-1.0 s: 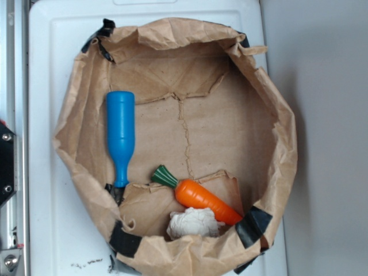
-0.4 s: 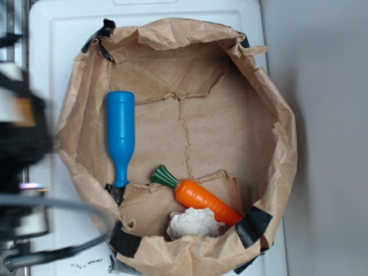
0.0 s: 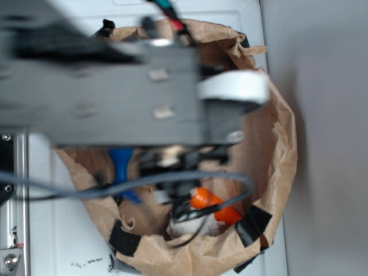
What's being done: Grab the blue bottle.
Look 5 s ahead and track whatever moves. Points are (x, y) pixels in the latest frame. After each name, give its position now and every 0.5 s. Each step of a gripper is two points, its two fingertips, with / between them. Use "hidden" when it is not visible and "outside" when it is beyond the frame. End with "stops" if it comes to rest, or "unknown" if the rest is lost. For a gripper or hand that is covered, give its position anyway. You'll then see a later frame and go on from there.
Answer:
blue plastic bottle: (121, 134) (121, 134) (121, 134) (121, 134) (121, 134) (119, 133) (137, 131) (185, 123) (195, 124) stops
black robot gripper: (168, 183)/(175, 115) (179, 181)/(181, 114) (175, 189)/(173, 124) (177, 185)/(161, 126) (177, 185)/(149, 129) (180, 175)/(157, 127) (184, 165)/(161, 124) (191, 162)/(161, 126) (195, 167)/(187, 118) (181, 155)/(192, 99) (171, 150)/(191, 93)

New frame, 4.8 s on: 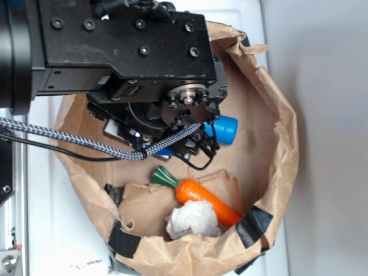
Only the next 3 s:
black robot gripper: (171, 150)/(190, 92) (170, 150)/(194, 94) (174, 153)/(194, 95) (194, 162)/(205, 102) (199, 167)/(204, 106) (186, 159)/(191, 102) (179, 152)/(186, 102)

